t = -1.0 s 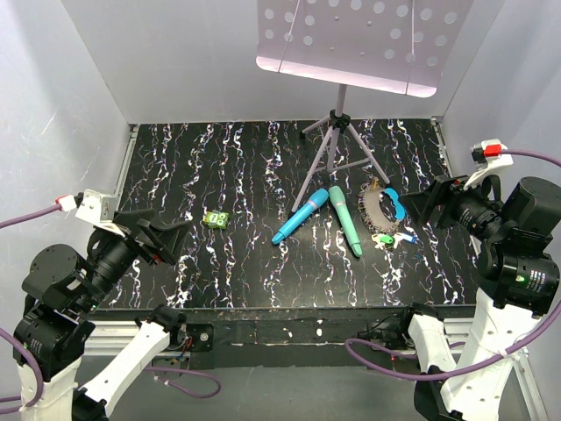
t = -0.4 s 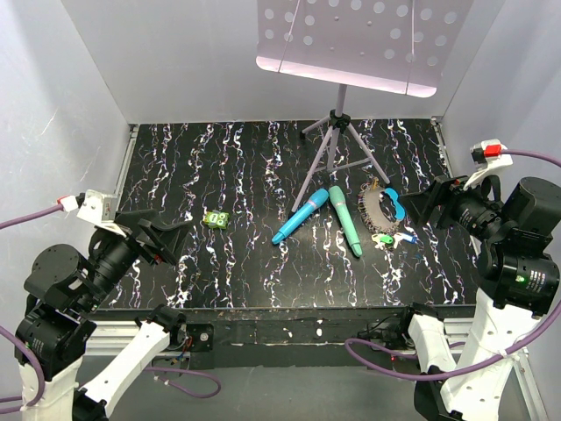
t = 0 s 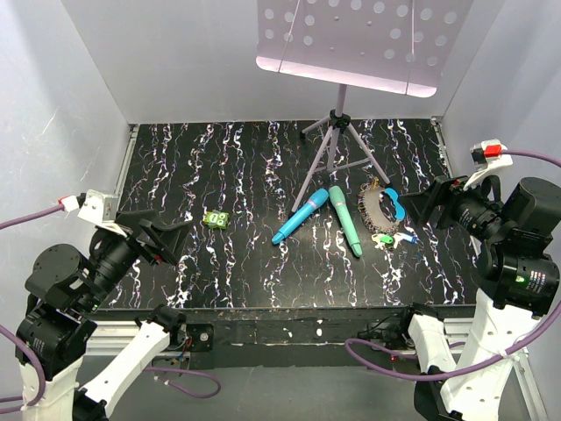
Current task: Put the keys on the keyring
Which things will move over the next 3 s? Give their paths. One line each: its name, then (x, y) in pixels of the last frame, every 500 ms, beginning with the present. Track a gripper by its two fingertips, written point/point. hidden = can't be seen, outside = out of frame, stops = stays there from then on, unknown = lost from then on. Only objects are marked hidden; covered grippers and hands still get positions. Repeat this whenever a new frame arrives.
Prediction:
robot's left gripper: (157, 210)/(192, 220) (158, 211)/(193, 220) (159, 211)/(194, 220) (173, 210)/(205, 220) (167, 214)/(200, 222) (171, 214)/(203, 222) (206, 216)/(231, 221)
robot's right gripper: (400, 195)/(428, 189) (400, 196)/(427, 190) (399, 196)/(426, 191) (390, 202)/(415, 193) (400, 194)/(428, 192) (403, 190)/(431, 191) (387, 202)/(411, 198)

